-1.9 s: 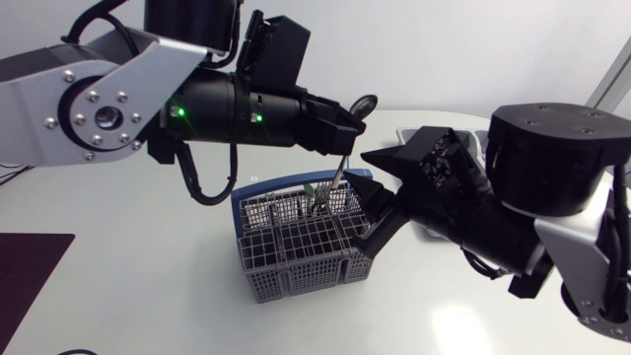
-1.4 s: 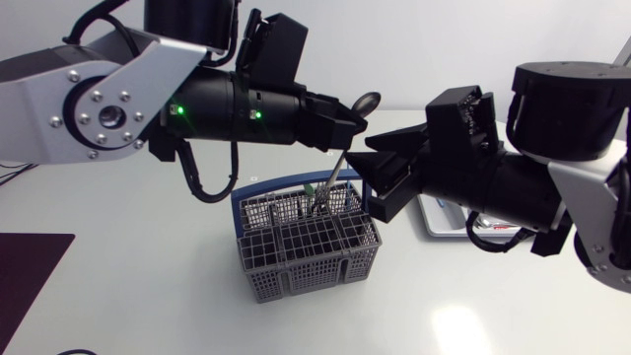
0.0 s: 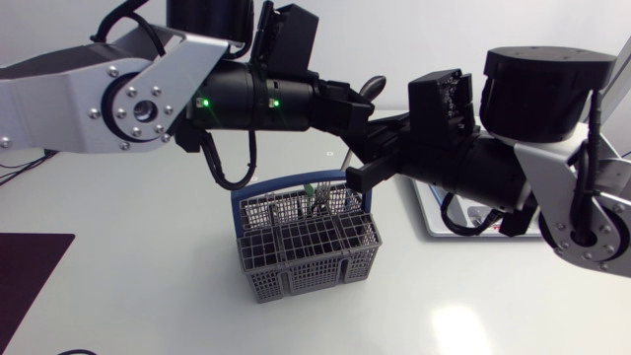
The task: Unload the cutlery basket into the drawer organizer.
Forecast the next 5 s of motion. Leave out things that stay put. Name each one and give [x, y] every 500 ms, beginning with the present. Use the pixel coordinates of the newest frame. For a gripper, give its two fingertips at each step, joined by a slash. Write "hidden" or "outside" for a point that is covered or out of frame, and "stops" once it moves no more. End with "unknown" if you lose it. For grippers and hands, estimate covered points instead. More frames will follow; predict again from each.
metal spoon: [361, 125] [360, 125] [360, 125] [364, 141] [402, 150] [453, 162] [491, 179] [505, 189] [515, 200] [509, 211] [504, 219]
robot's left gripper: [372, 119]/[374, 120] [372, 119]/[374, 120] [368, 119]/[375, 121] [361, 121]/[379, 126] [347, 99]/[386, 112] [327, 117]/[364, 136] [315, 126]/[349, 149] [312, 133]/[345, 158] [310, 132]/[343, 159] [313, 133]/[346, 161] [314, 134]/[348, 162]
robot's right gripper: [339, 133]/[346, 130] [343, 132]/[344, 131] [345, 132]/[345, 132] [343, 144]/[343, 144] [382, 157]/[382, 157] [447, 178]/[447, 178] [479, 191]/[479, 191] [503, 204]/[503, 204] [513, 202]/[513, 202] [514, 212]/[514, 212] [507, 221]/[506, 216]

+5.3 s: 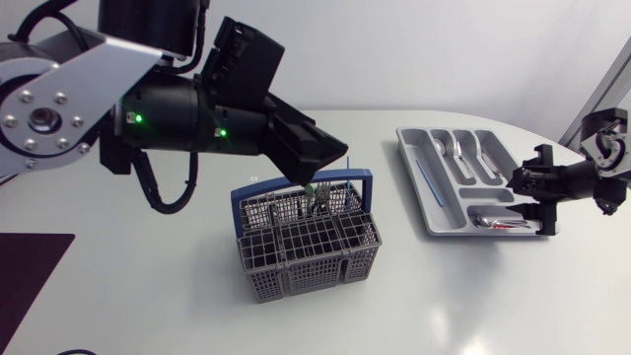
gray cutlery basket with blue handle: [307, 238] [307, 238] [307, 238] [307, 238] [305, 237] [298, 234] [287, 233] stops
blue chopstick: [348, 197] [348, 197] [348, 197] [348, 197] [348, 197] [348, 201] [348, 211] [349, 214] [350, 213] [350, 212] [352, 207]
robot's left gripper: [315, 134]/[348, 162] [308, 142]/[339, 172] [277, 180]/[296, 210] [259, 247]/[261, 251] [244, 236]/[245, 237] [247, 228]/[248, 229] [255, 205]/[255, 207] [245, 202]/[245, 203] [231, 221]/[232, 222] [229, 227]/[230, 229] [232, 230]/[233, 231]
robot's right gripper: [506, 211]/[506, 189] [483, 194]/[490, 166] [425, 190]/[437, 161] [386, 189]/[390, 182] [368, 175]/[368, 175] [362, 183]/[362, 183] [355, 214]/[355, 214] [368, 201]/[374, 195] [353, 191]/[362, 183] [349, 190]/[351, 188] [354, 181]/[354, 181]

